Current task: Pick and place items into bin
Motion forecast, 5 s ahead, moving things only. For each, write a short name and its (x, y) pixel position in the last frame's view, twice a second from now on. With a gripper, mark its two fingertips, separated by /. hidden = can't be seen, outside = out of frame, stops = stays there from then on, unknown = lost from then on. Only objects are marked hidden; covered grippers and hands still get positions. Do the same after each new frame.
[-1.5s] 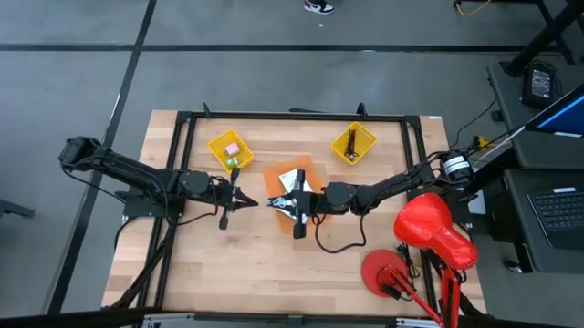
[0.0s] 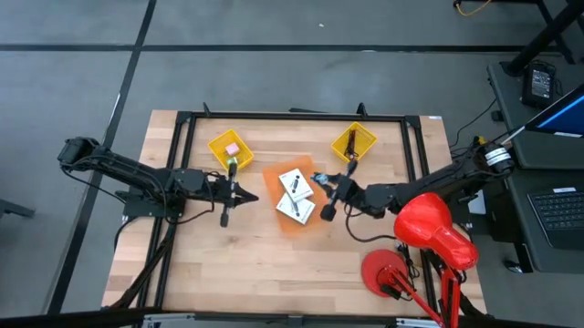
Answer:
small silver-grey item: (320, 179) (334, 157) (348, 136) (351, 135) (353, 140) (354, 144) (353, 145) (353, 144) hidden hidden hidden
robot's right gripper: (311, 178)/(312, 177) (338, 153)/(339, 152) (339, 134)/(340, 133) (355, 135)/(355, 135) (359, 136)/(360, 136) (357, 140)/(358, 140) (354, 145)/(354, 145) (353, 145)/(356, 144) (350, 142)/(356, 141) (346, 141)/(346, 141) (326, 142)/(326, 142)

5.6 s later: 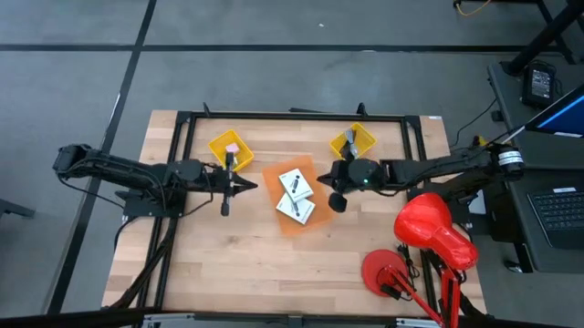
robot's left gripper: (258, 187)/(258, 187) (243, 179)/(243, 179) (229, 169)/(229, 169) (226, 164)/(226, 164) (229, 163)/(229, 164) stops
robot's right gripper: (318, 179)/(318, 179) (330, 181)/(330, 181) (339, 182)/(339, 182) (349, 177)/(349, 177) (360, 180)/(360, 180) (368, 185)/(368, 185) (367, 195)/(367, 195) stops

